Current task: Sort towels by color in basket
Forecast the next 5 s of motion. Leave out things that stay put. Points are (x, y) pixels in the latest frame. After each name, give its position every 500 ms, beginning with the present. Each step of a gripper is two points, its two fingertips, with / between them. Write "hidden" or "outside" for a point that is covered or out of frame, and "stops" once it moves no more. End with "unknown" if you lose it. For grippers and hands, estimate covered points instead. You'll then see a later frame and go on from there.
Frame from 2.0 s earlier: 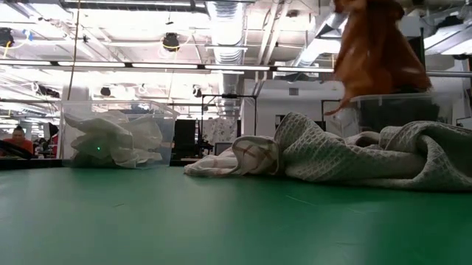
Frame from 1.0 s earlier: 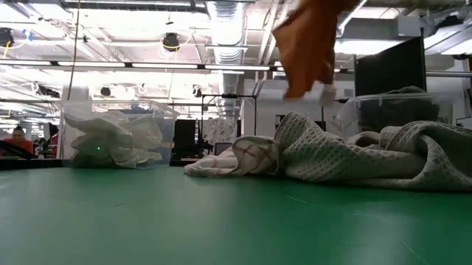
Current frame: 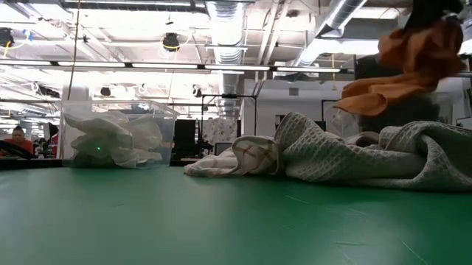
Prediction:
orange towel: (407, 68) (400, 94) (391, 105) (385, 106) (389, 101) (391, 99) (389, 103) (387, 103) (387, 97) (383, 105) (383, 100)
robot's right gripper: (403, 46)/(403, 46) (385, 109)/(385, 108) (379, 151)/(379, 151) (379, 166)/(379, 165) (373, 145)/(374, 144) (368, 91)/(369, 93) (365, 132)/(364, 132) (365, 161)/(366, 162) (390, 116)/(391, 116) (386, 169)/(387, 168) (385, 102)/(386, 103)

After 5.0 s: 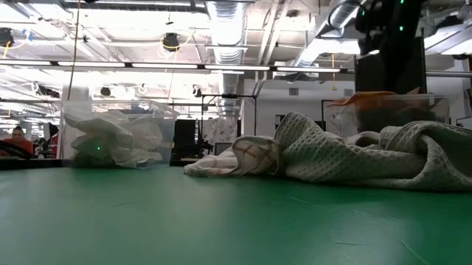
orange towel: (383, 100) (380, 97) (382, 97) (386, 100) (386, 103) (390, 102) (394, 102) (395, 102) stops
clear plastic bin with dark towels: (389, 126) (389, 123) (390, 123) (391, 124) (393, 125) (397, 125) (401, 126) stops
robot's right gripper: (385, 102)/(386, 103) (361, 131)/(364, 130) (355, 143)/(357, 143) (376, 114)/(377, 115) (385, 161)/(386, 163) (388, 101)/(389, 103) (385, 92)/(382, 98) (378, 97)/(362, 99) (372, 125)/(350, 123) (370, 134)/(357, 132) (356, 104)/(355, 104)

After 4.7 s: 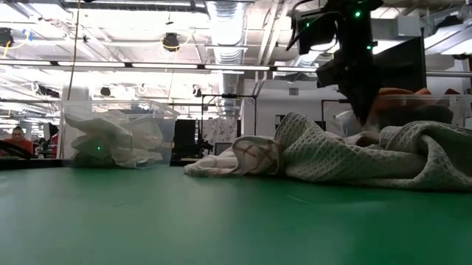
orange towel: (398, 102) (398, 103) (398, 104) (398, 105) (398, 108) (394, 109) (389, 106) (395, 107) (404, 88) (400, 75) (406, 102)
white checked towel: (254, 157) (254, 157) (254, 157) (254, 157) (254, 157) (254, 157) (240, 158) stops
gray waffle towel: (361, 151) (361, 151) (361, 151) (361, 151) (361, 151) (361, 151) (347, 150) stops
robot's right gripper: (364, 131)/(363, 131) (366, 89)/(366, 89) (383, 99)/(383, 98) (384, 130)/(384, 130) (382, 151)/(382, 151) (382, 157)/(383, 157) (375, 159)/(375, 159) (386, 161)/(383, 159) (385, 116)/(380, 116) (376, 93)/(377, 93) (391, 146)/(390, 145)

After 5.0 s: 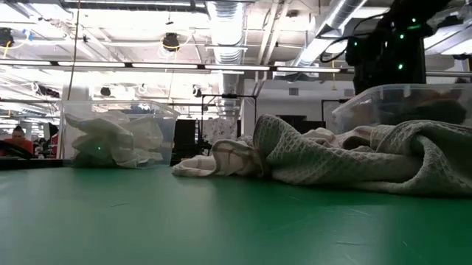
orange towel: (406, 102) (402, 81) (399, 64) (400, 59) (399, 52) (397, 49) (397, 57) stops
robot's left gripper: outside outside outside (297, 38)/(311, 28) (342, 58)/(358, 55) (356, 53)/(374, 50) (365, 57)/(366, 57) (365, 76)/(367, 75) (349, 70)/(362, 63) stops
robot's right gripper: (391, 146)/(390, 145) (384, 86)/(384, 89) (377, 80)/(392, 85) (379, 72)/(396, 79) (364, 61)/(382, 73) (359, 54)/(377, 68) (361, 50)/(379, 64) (376, 24)/(390, 38) outside/(394, 14) (385, 6)/(375, 19) (375, 23)/(369, 27)

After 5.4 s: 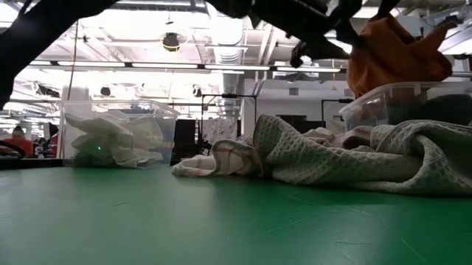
orange towel: (398, 61) (408, 79) (409, 86) (409, 89) (409, 87) (414, 99) (414, 88) stops
white checked towel: (240, 158) (240, 158) (240, 158) (240, 158) (240, 158) (240, 158) (240, 158) (240, 158) (240, 158) (240, 158) (241, 148)
gray waffle towel: (347, 150) (347, 150) (347, 150) (347, 150) (347, 150) (347, 150) (347, 150) (347, 150) (347, 150) (346, 150) (335, 127)
robot's left gripper: (349, 57)/(361, 47) (312, 18)/(321, 8) outside outside outside outside outside outside outside outside outside
robot's right gripper: (382, 29)/(382, 29) (403, 83)/(403, 83) (394, 132)/(394, 132) (413, 108)/(411, 108) (384, 58)/(386, 62) (394, 143)/(388, 139) (377, 95)/(377, 95) (336, 34)/(328, 52) (307, 113)/(301, 115) (322, 175)/(317, 169) (293, 122)/(293, 122)

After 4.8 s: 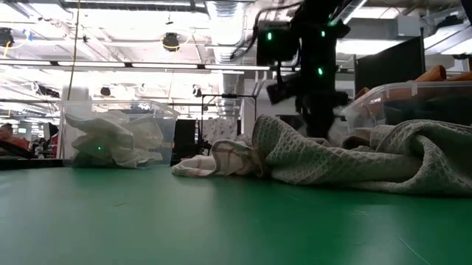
white checked towel: (240, 158) (243, 132) (245, 118) (247, 104) (247, 100) (254, 97) (260, 92) (264, 84) (268, 75) (240, 59) (183, 63)
gray waffle towel: (345, 149) (319, 96) (280, 96) (242, 97) (240, 86) (229, 102) (227, 131) (230, 138) (230, 135) (218, 134) (181, 152)
robot's left gripper: outside outside outside outside outside outside (208, 38)/(217, 14) outside outside outside outside
robot's right gripper: (312, 167)/(312, 166) (273, 33)/(273, 34) outside outside outside outside outside outside outside outside outside

